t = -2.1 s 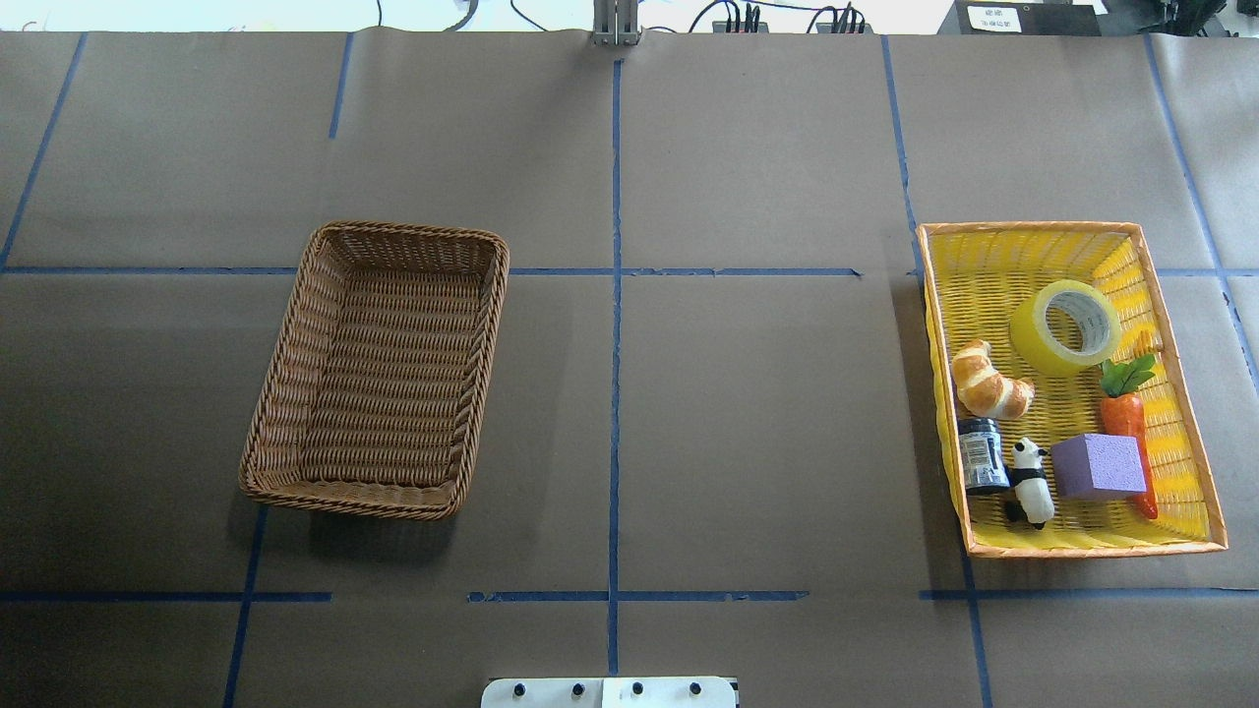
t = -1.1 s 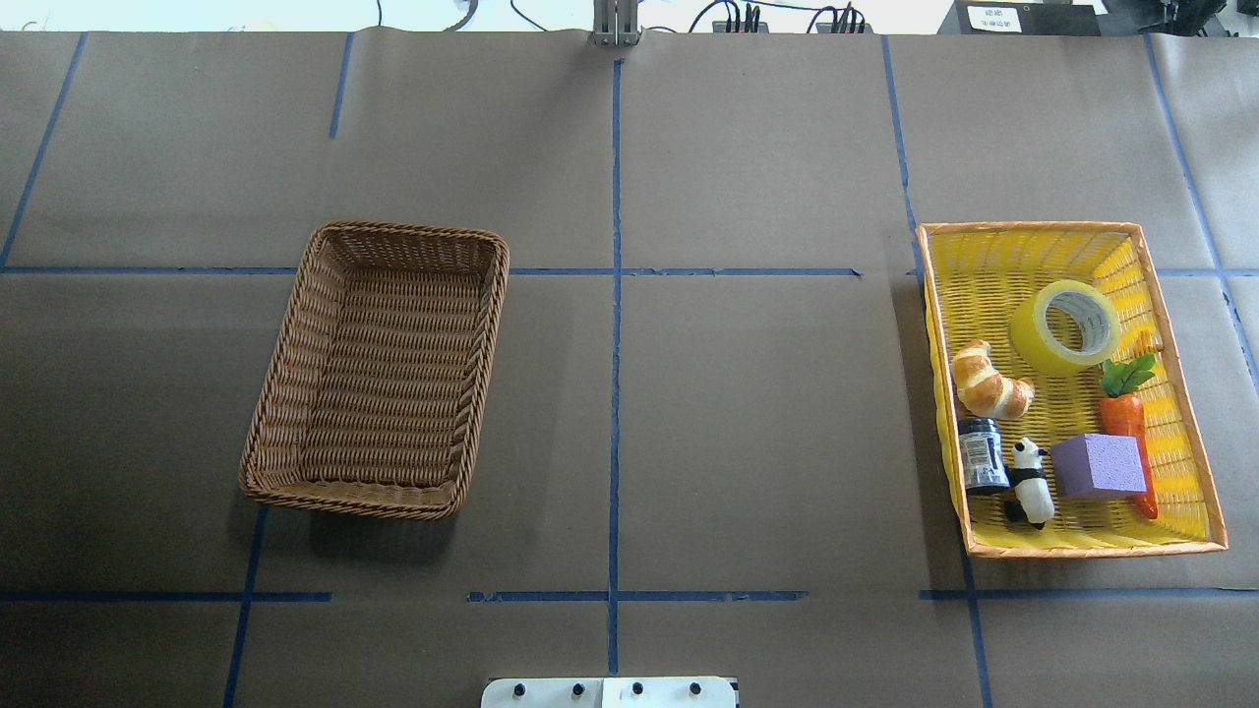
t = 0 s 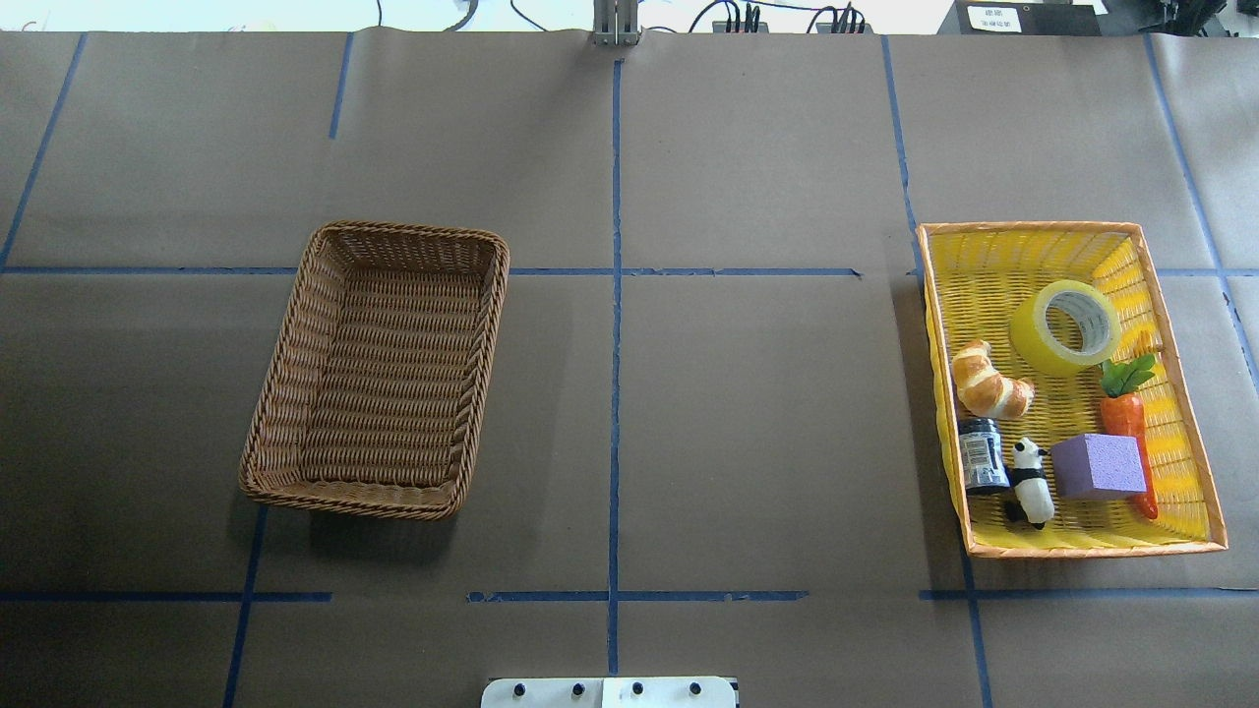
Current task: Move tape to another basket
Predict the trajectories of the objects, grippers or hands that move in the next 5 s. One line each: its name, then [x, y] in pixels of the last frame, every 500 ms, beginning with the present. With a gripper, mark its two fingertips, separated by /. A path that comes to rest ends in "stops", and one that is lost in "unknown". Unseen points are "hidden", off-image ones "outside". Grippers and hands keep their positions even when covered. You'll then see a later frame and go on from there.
yellow tape roll: [1064, 326] [1064, 326] [1064, 326] [1064, 326] [1064, 326] [1064, 326] [1064, 326] [1064, 323] [1045, 309] [1014, 289] [985, 272]
robot's left gripper: outside outside outside outside outside outside outside outside outside outside [164, 203]/[227, 162]
robot's right gripper: outside outside [1203, 305]/outside [1135, 301]/[1188, 275] [1093, 307]/[1140, 284] [1076, 320]/[1120, 298] [1082, 320]/[1111, 305] [1087, 306]/[1098, 300] [1063, 264]/[1075, 263] [1023, 255]/[1035, 258] [1010, 286]/[1020, 290]

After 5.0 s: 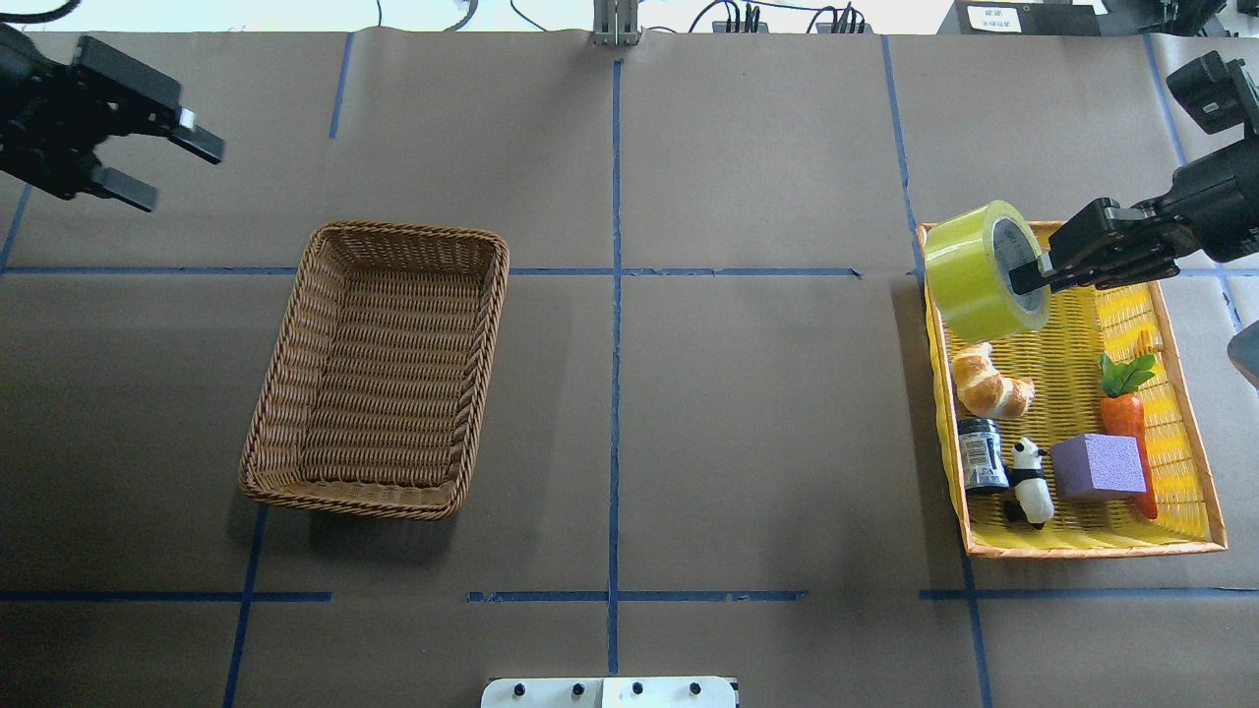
yellow tape roll: [986, 271] [971, 283] [930, 276] [867, 258] [762, 329] [721, 348] [708, 342] [697, 353] [690, 360] [673, 356] [641, 338]
robot's left gripper: [143, 200]/[206, 159] [436, 258]/[495, 212] [575, 285]/[602, 201] [604, 267]/[617, 165] [627, 258]/[624, 139] [637, 287]/[621, 153] [655, 329]/[641, 195] [675, 343]/[662, 208] [699, 338]/[690, 236] [693, 286]/[693, 285] [662, 267]/[662, 266]
robot's right gripper: [1012, 284]/[1021, 288] [991, 306]/[1000, 311] [963, 290]/[972, 297] [862, 299]/[866, 312] [761, 378]/[763, 391] [733, 381]/[735, 395] [722, 377]/[724, 391] [707, 392]/[710, 406] [703, 395]/[706, 409] [721, 375]/[728, 429] [814, 390]/[808, 450]

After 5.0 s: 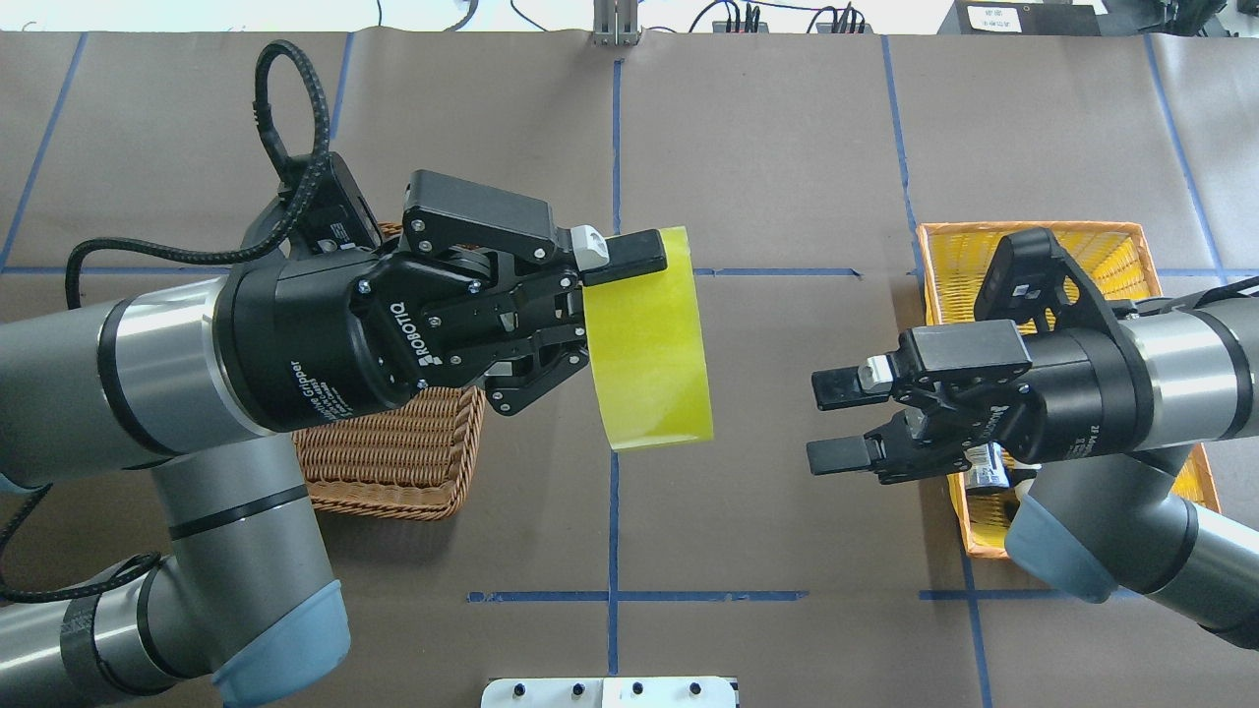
yellow tape roll: [647, 338] [567, 327] [499, 318] [422, 337] [375, 350] [365, 361] stops
robot's left gripper: [666, 267]/[666, 266] [578, 288]/[578, 287] [530, 285]/[530, 285] [459, 318]/[459, 317] [413, 337]/[413, 337] [402, 350]/[403, 350] [379, 346]/[420, 338] [265, 227]/[350, 221] outside/[46, 146] outside outside
robot's right gripper: [809, 391]/[804, 452] [835, 324]/[841, 381] [850, 249]/[873, 306] [871, 214]/[905, 270] [873, 225]/[912, 277] [860, 234]/[900, 284] [864, 226]/[904, 277] [971, 169]/[1018, 214] [1172, 171]/[1239, 185] outside outside

